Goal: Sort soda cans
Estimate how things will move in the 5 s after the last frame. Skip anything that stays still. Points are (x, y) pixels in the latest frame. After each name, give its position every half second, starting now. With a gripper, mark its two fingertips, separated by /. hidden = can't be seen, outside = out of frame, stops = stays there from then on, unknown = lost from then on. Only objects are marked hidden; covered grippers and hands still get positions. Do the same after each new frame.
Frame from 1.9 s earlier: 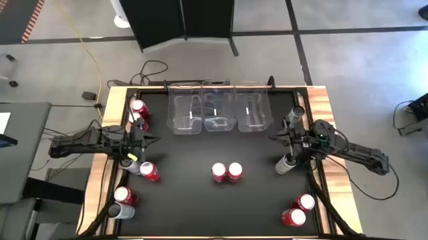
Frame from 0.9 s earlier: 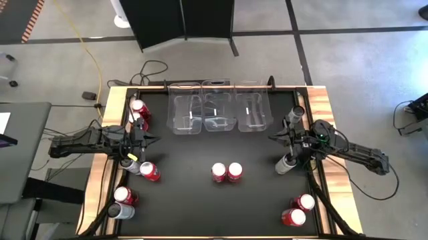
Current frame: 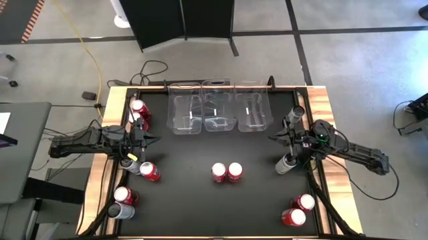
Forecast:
silver soda can: (294, 117) (294, 117) (294, 117) (294, 117) (294, 117) (294, 117) (294, 117) (293, 117) (293, 117) (292, 116) (284, 109)
robot's left gripper: (162, 138)/(162, 138) (162, 133)/(162, 133) (162, 130)/(162, 130) (160, 123)/(160, 123) (159, 121)/(159, 121) (163, 128)/(163, 128) (170, 120)/(170, 125) (172, 115)/(174, 120) stops
robot's right gripper: (269, 138)/(268, 137) (269, 138)/(268, 137) (280, 125)/(280, 125) (283, 105)/(283, 104) (283, 89)/(283, 88) (282, 88)/(288, 84) (297, 101)/(311, 99) (295, 105)/(309, 103) (291, 113)/(304, 112) (290, 112)/(302, 111) (287, 104)/(297, 102)

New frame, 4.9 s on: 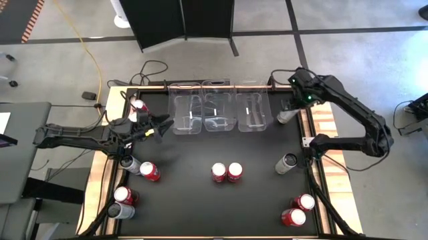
silver soda can: (288, 113) (269, 95) (251, 87) (247, 89) stops
silver soda can: (286, 164) (286, 164) (286, 164) (286, 164) (286, 164) (286, 164) (286, 164) (286, 164) (286, 164) (285, 159) (284, 152)
robot's right gripper: (288, 108)/(298, 106) (276, 80)/(286, 79) (249, 84)/(257, 79) (242, 87)/(250, 82) (239, 88)/(250, 80) (249, 75)/(263, 66) (272, 112)/(286, 105) (282, 146)/(293, 135) (287, 162)/(299, 150) (283, 167)/(295, 156) (285, 164)/(292, 157)

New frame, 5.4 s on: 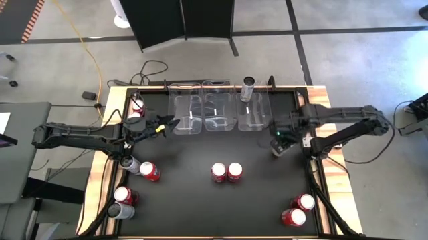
silver soda can: (282, 146) (267, 112) (263, 97) (260, 91) stops
robot's left gripper: (175, 115)/(181, 119) (177, 116)/(182, 120) (178, 118)/(182, 123) (178, 118)/(182, 123) (178, 118)/(182, 123) (176, 114)/(181, 120) (150, 125)/(156, 131) (132, 149)/(141, 154) (133, 151)/(143, 159) (135, 154)/(138, 167) (133, 157)/(131, 172)
robot's right gripper: (282, 147)/(291, 140) (270, 113)/(278, 107) (260, 93)/(268, 86) (257, 92)/(263, 85) (255, 92)/(263, 83) (254, 87)/(265, 77) (257, 72)/(270, 65) (243, 80)/(255, 70) (241, 87)/(253, 76) (239, 93)/(249, 82) (235, 96)/(246, 85)

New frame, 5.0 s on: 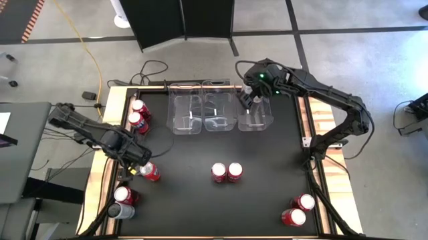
silver soda can: (132, 165) hidden hidden hidden (154, 152) (174, 148) (193, 145) (201, 144) stops
robot's left gripper: (133, 157)/(131, 172) (131, 157)/(127, 172) (128, 155)/(126, 169) (132, 151)/(134, 163) (145, 145)/(148, 156) (182, 138)/(184, 150) (200, 136)/(200, 148) (205, 133)/(205, 147) (201, 130)/(202, 144) (187, 119)/(190, 134) (178, 125)/(180, 139)
robot's right gripper: (235, 96)/(246, 85) (233, 103)/(243, 91) (233, 104)/(243, 92) (233, 104)/(243, 92) (235, 112)/(243, 100) (244, 123)/(250, 109) (253, 132)/(259, 117) (252, 133)/(258, 117) (245, 131)/(251, 116) (210, 143)/(210, 126) (199, 147)/(198, 131)

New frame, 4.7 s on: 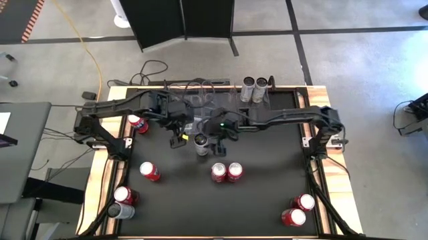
silver soda can: (201, 145) (201, 145) (201, 145) (219, 132) (237, 119) (255, 107) (249, 109) (249, 103) stops
robot's left gripper: (182, 121)/(185, 136) (176, 125)/(179, 140) (176, 125)/(179, 139) (176, 120)/(179, 135) (177, 113)/(181, 128) (181, 109)/(187, 123) (184, 105)/(189, 119) (182, 106)/(187, 119) (183, 108)/(188, 121) (168, 113)/(174, 126) (157, 153)/(163, 165)
robot's right gripper: (204, 147)/(203, 130) (198, 146)/(197, 129) (198, 153)/(197, 136) (202, 144)/(203, 134) (222, 119)/(226, 109) (248, 102)/(255, 95) (243, 105)/(250, 98) (244, 99)/(252, 93) (242, 99)/(252, 91) (241, 96)/(254, 87) (243, 97)/(254, 87)

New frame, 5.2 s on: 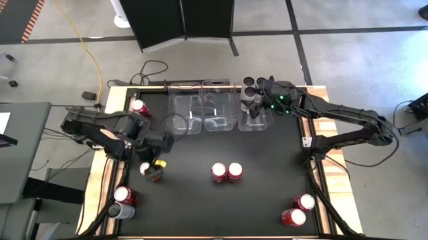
silver soda can: (121, 211) (121, 211) (121, 211) hidden (121, 211) (127, 211) (133, 211) (140, 210) (160, 189) (184, 162) (196, 147)
robot's left gripper: (151, 164)/(156, 177) (135, 184)/(140, 198) (113, 190)/(119, 206) (113, 197)/(119, 214) (111, 200)/(116, 219) (111, 202)/(116, 220) (113, 204)/(117, 219) (126, 197)/(129, 210) (153, 172)/(156, 184) (179, 149)/(183, 159) (188, 140)/(193, 150)
robot's right gripper: (241, 100)/(252, 90) (234, 112)/(243, 99) (231, 120)/(240, 109) (230, 122)/(239, 113) (230, 123)/(240, 114) (230, 123)/(240, 114) (230, 123)/(240, 115) (230, 124)/(239, 116) (230, 125)/(240, 115) (230, 128)/(238, 116) (230, 129)/(238, 117)

